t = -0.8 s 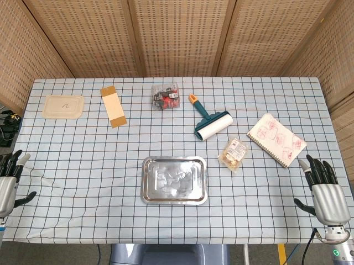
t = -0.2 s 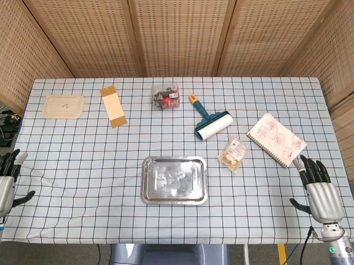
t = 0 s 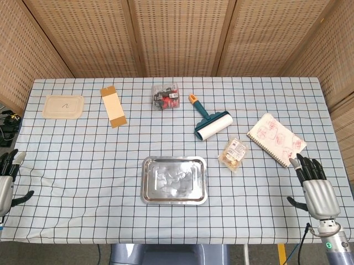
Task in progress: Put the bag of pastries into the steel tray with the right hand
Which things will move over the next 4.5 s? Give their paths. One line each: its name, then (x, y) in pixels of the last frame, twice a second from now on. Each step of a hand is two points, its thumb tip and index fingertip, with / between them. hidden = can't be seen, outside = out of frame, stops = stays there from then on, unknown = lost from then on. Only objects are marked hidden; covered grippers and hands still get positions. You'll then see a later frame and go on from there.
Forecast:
clear bag of pastries: (234, 155) (234, 155) (234, 155) (233, 155) (225, 157) (201, 165) (178, 175) (173, 180) stops
right robot hand: (288, 198)/(290, 159) (257, 170)/(255, 132) (245, 167)/(240, 132) (238, 167)/(231, 139) (230, 166)/(224, 143) (208, 173)/(200, 150) (185, 182)/(176, 157) (182, 181)/(172, 148) (220, 177)/(215, 142) (266, 184)/(269, 149)

